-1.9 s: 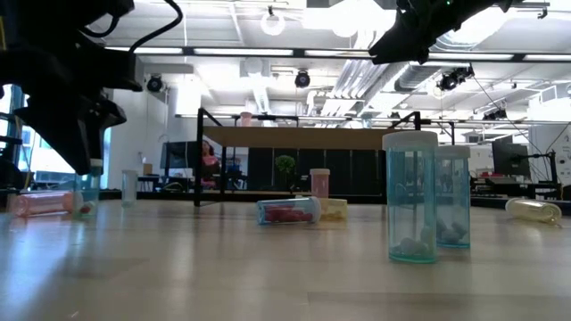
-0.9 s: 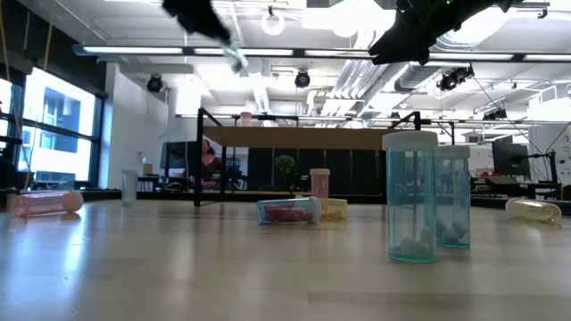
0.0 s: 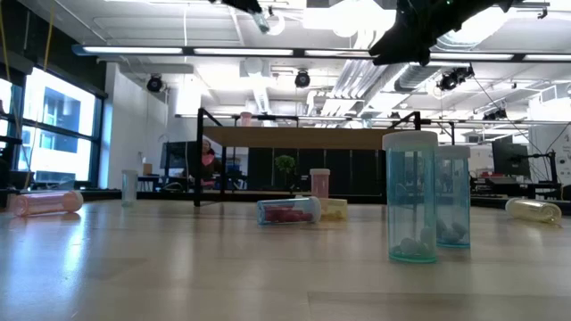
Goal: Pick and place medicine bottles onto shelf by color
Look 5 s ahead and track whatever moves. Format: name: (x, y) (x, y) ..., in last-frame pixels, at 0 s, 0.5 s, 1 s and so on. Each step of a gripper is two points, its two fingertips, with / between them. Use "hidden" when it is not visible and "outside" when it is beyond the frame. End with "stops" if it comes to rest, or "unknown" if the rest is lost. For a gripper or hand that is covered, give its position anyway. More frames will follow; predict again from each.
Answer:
blue pill bottle with white cap: (260, 21) (268, 51) (276, 81) (278, 95) (282, 121) stops
robot's left gripper: (257, 15)/(262, 14) (275, 70)/(278, 70) (281, 80)/(283, 80) (276, 88)/(279, 87) (281, 115)/(284, 114) (281, 120)/(284, 119) (281, 121)/(284, 120) (281, 121)/(284, 120) (283, 121)/(287, 120) (284, 120)/(288, 119) (288, 96)/(293, 94)

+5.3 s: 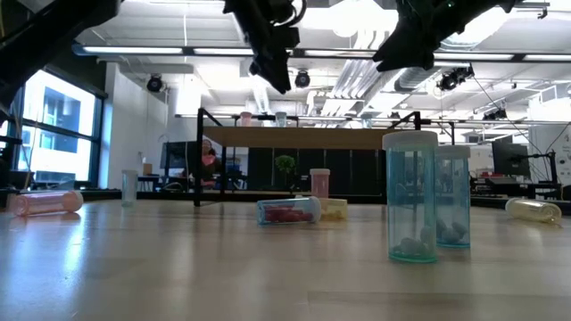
robot's left gripper: (285, 91)/(289, 88) (319, 66)/(322, 57) (356, 66)/(356, 50) (366, 67)/(367, 48) (335, 58)/(334, 41) (311, 66)/(309, 49) (306, 67)/(306, 52) (270, 67)/(268, 56) (263, 48)/(261, 35) (257, 54)/(252, 40) (255, 51)/(250, 36)
robot's right gripper: (373, 61)/(377, 71) (382, 71)/(386, 79) (409, 54)/(411, 65) (434, 60)/(438, 69) (447, 75)/(456, 81) (464, 88)/(476, 92) (470, 93)/(483, 96) (468, 110)/(482, 111) (465, 130)/(479, 133) (457, 143)/(473, 147) (467, 145)/(486, 152)

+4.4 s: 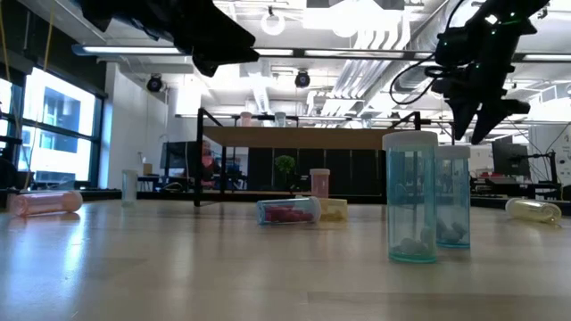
yellow pill bottle with white cap: hidden hidden hidden hidden hidden hidden hidden (468, 187) (468, 171) (455, 134) (434, 91)
robot's right gripper: (457, 141)/(472, 146) (460, 140)/(477, 147) (466, 160)/(486, 168) (453, 160)/(472, 168) (451, 162)/(470, 169) (454, 171)/(474, 176) (452, 182)/(472, 186) (459, 186)/(471, 188) (465, 175)/(476, 176) (447, 129)/(457, 131) (431, 77)/(440, 80)

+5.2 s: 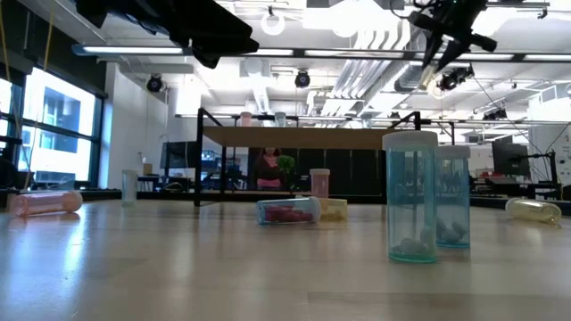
yellow pill bottle with white cap: (426, 77) (400, 63) (370, 64) (342, 56) (333, 83) (325, 107) (324, 120) stops
robot's right gripper: (422, 70)/(430, 73) (397, 55)/(404, 60) (365, 51)/(371, 57) (341, 47)/(347, 53) (330, 77)/(336, 81) (324, 102)/(330, 105) (322, 116)/(328, 119) stops

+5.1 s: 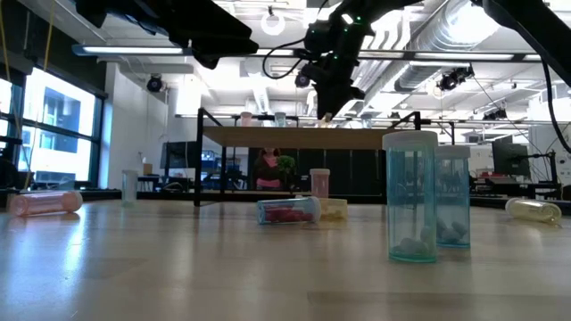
yellow pill bottle with white cap: (325, 123) (327, 124) (323, 111) (339, 99) (327, 85) (310, 58) (292, 31) (288, 30) (293, 43) (297, 55) (307, 77)
robot's left gripper: (257, 48)/(250, 35) (257, 48)/(250, 35) (257, 48)/(250, 35) (257, 47)/(250, 34) (261, 48)/(258, 40) (264, 48)/(266, 42) (268, 29)/(271, 20) (268, 28)/(272, 18) (268, 28)/(272, 18) (265, 36)/(269, 29) (259, 39)/(262, 32)
robot's right gripper: (320, 120)/(326, 122) (324, 121)/(329, 123) (324, 101)/(330, 104) (338, 93)/(343, 95) (333, 84)/(338, 88) (317, 41)/(318, 51) (295, 16)/(295, 28) (294, 6)/(293, 20) (281, 4)/(281, 17) (291, 34)/(292, 43) (310, 74)/(315, 79)

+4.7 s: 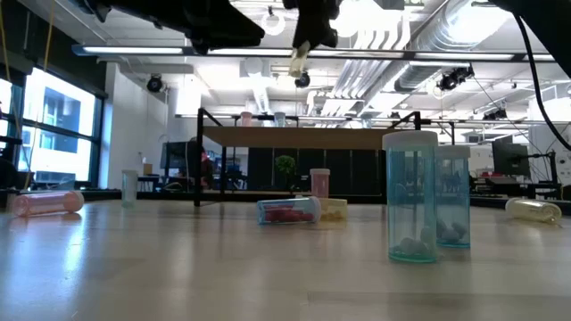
yellow pill bottle with white cap: (299, 60) (312, 88) (325, 113) (324, 121) stops
robot's right gripper: (298, 51)/(301, 58) (316, 83)/(322, 87) (324, 110)/(330, 113) (317, 119)/(323, 122) (320, 120)/(326, 122) (319, 120)/(325, 122) (319, 120)/(325, 122) (318, 119)/(326, 122) (316, 119)/(325, 122) (314, 102)/(324, 106) (312, 61)/(319, 67)

